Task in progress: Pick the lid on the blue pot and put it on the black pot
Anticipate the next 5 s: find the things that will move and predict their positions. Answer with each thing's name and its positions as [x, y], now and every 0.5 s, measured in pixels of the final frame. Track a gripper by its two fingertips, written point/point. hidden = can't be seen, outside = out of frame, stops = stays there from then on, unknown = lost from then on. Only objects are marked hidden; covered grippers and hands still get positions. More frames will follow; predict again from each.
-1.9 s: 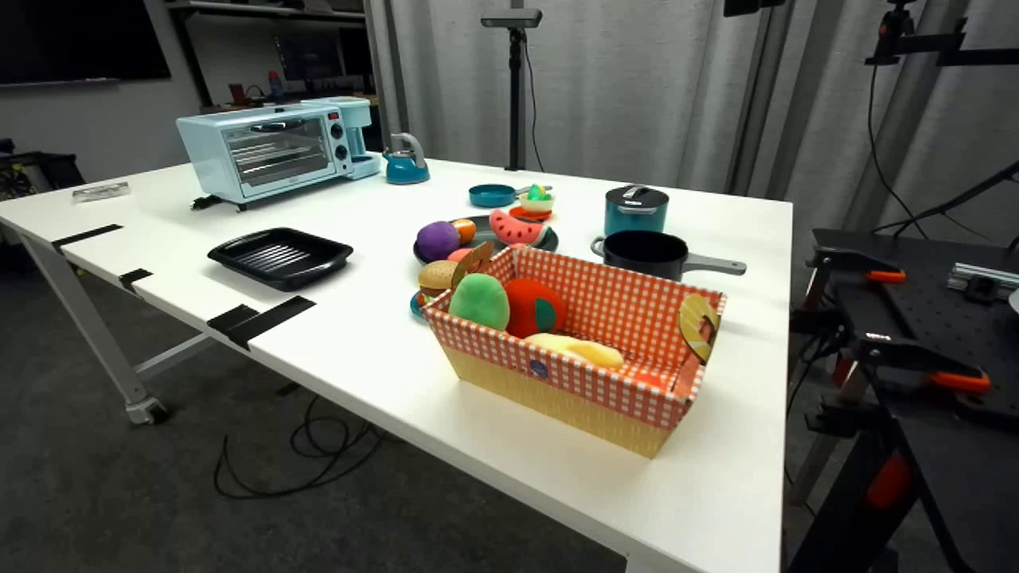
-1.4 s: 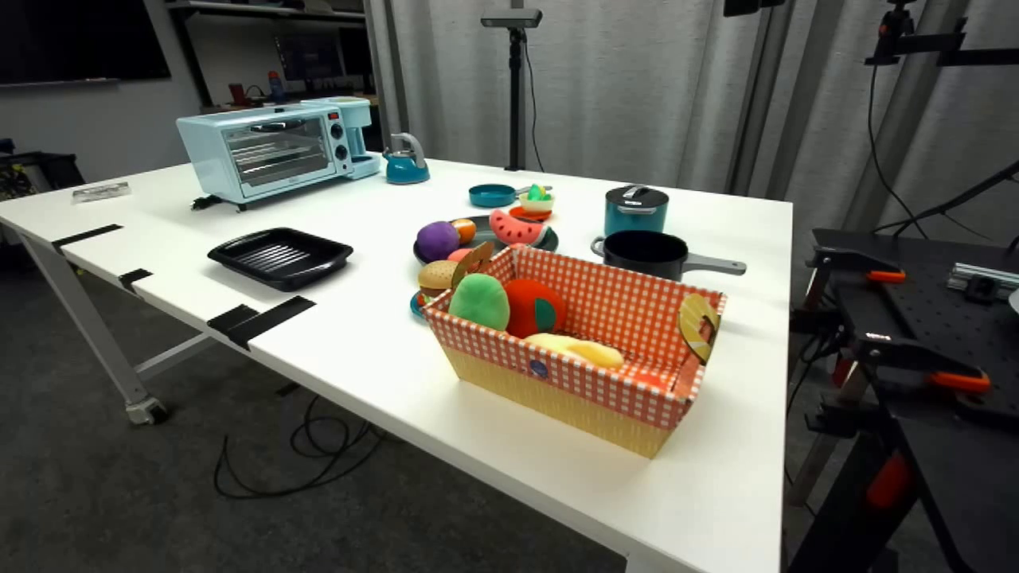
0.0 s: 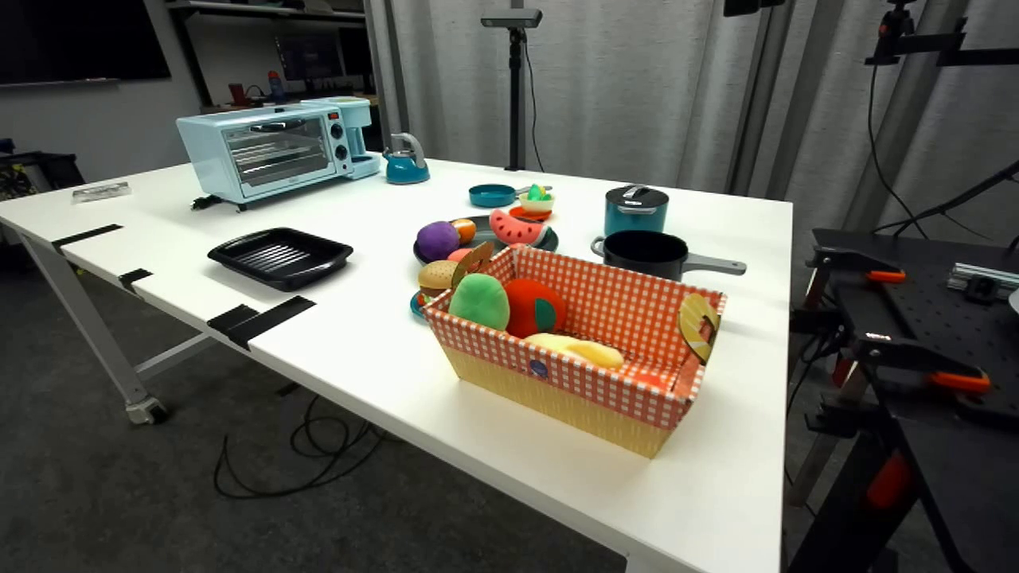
gripper: [771, 4]/[744, 12] [771, 7]/[744, 15] [758, 58]/[724, 76] [719, 126]/[664, 148] [707, 146]/[643, 163] [693, 154]/[629, 165] [678, 162]/[619, 171] [673, 161]/[615, 169] [677, 176]/[621, 185] [666, 173]/[614, 177] [666, 183]/[621, 183]

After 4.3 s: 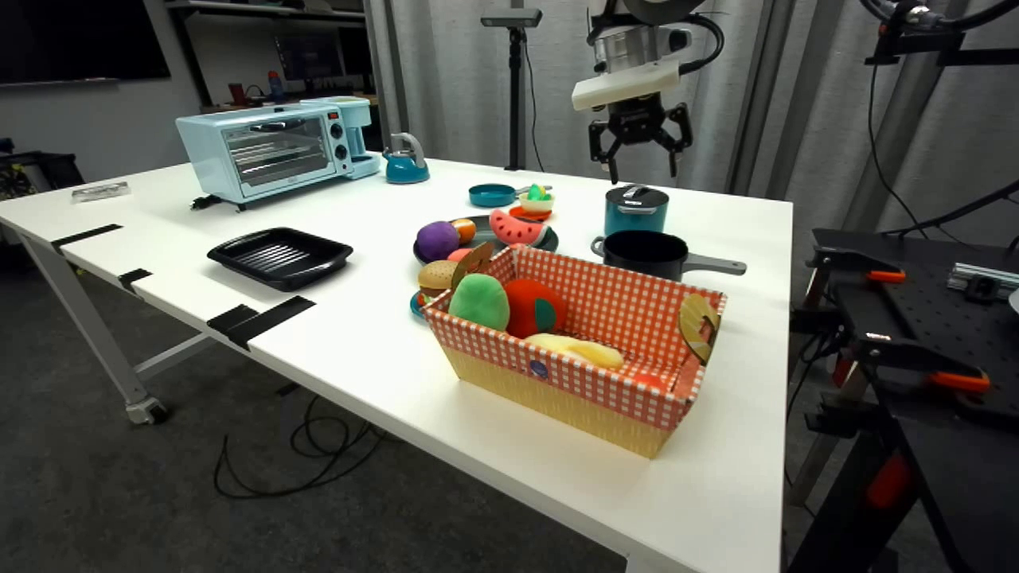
glass pot lid with gray handle: [637, 196] [637, 196] [637, 196] [637, 196] [637, 196] [635, 196] [635, 196] [627, 187] [617, 177] [607, 166] [632, 171]
gripper: [672, 175]/[618, 183] [665, 176]/[617, 178] [663, 188]/[621, 186] [654, 190]/[616, 186] [648, 194]/[617, 190] [642, 194]/[631, 193] [642, 195]/[634, 195] [633, 173]/[624, 172] [616, 157]/[606, 156] [614, 162]/[603, 162] [641, 165]/[628, 168]

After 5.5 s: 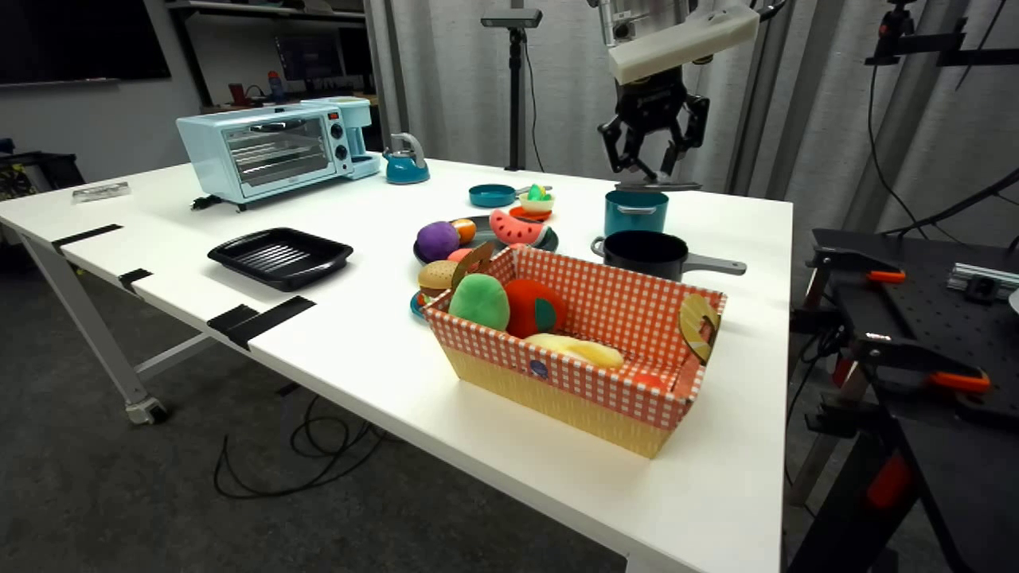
glass pot lid with gray handle: [659, 186] [662, 203] [658, 236] [644, 236] [634, 237] [624, 239] [614, 242] stops
gripper: [666, 181]/[652, 185] [667, 198]/[654, 203] [666, 231]/[653, 236] [654, 235]/[642, 240] [642, 226]/[631, 230] [645, 231]/[628, 238] [659, 220]/[611, 239] [661, 216]/[606, 237] [661, 210]/[606, 230] [664, 201]/[609, 220] [673, 184]/[616, 204]

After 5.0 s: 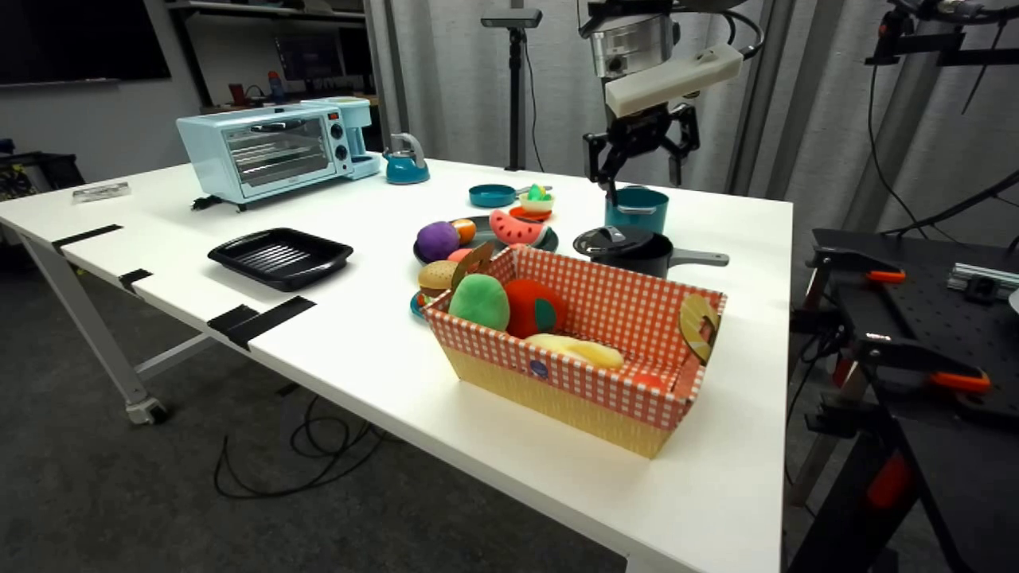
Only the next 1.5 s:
gripper: [673, 184]/[616, 204] [690, 146]/[634, 166] [712, 113]/[671, 129] [731, 103]/[700, 116]

